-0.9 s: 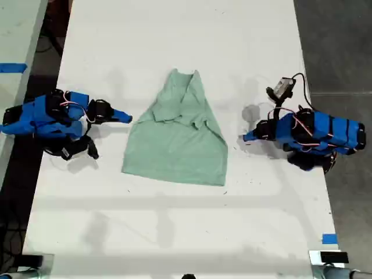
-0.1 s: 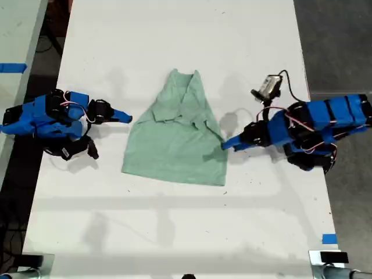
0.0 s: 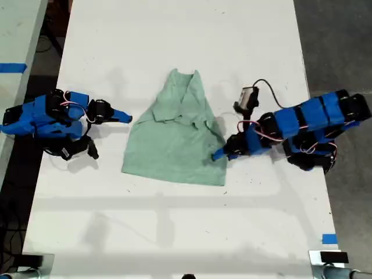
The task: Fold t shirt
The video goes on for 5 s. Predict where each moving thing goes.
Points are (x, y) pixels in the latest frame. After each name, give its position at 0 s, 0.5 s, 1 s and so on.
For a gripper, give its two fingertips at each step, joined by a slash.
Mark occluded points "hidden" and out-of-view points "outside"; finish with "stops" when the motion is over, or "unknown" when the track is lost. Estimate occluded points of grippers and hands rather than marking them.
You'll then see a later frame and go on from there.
robot's right gripper: (225, 156)/(236, 157) (228, 160)/(234, 161) (234, 152)/(236, 153) (198, 156)/(200, 155) (213, 149)/(224, 149) (247, 144)/(248, 144) stops

